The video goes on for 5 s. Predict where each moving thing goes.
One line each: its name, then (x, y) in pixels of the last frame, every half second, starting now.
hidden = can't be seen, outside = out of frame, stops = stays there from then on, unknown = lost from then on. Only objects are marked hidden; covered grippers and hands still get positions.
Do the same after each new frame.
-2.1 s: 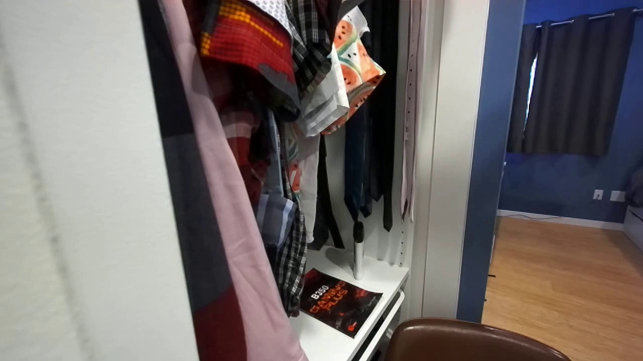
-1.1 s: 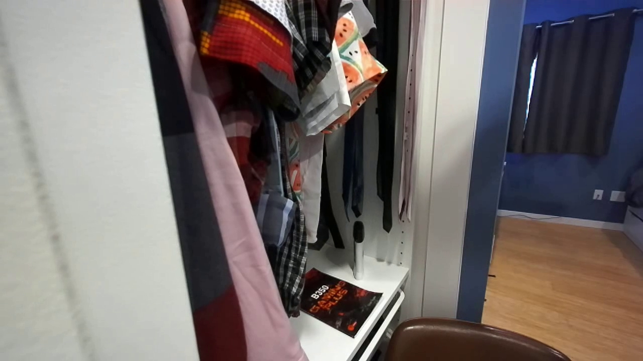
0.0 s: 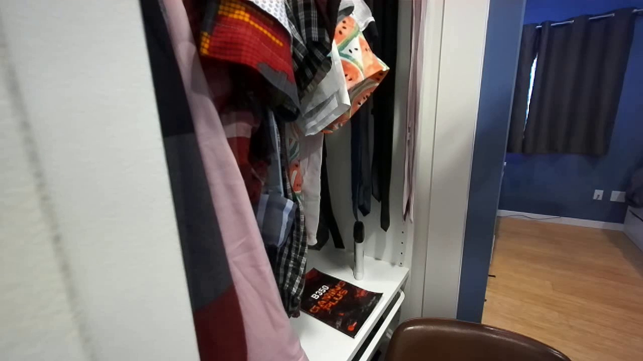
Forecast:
black necktie: (384, 112) (386, 112) (385, 112) (385, 112) (386, 112) (387, 112) (394, 112) (400, 112) (388, 112) (384, 112) (393, 112)

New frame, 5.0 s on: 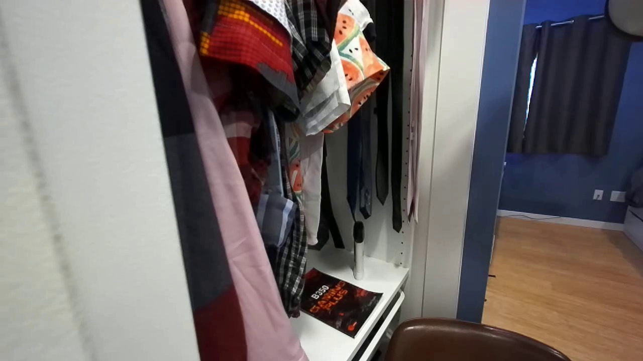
black necktie: (393, 112) (385, 111) (401, 112) (379, 112) (384, 112) (390, 112) (382, 112) (392, 112) stops

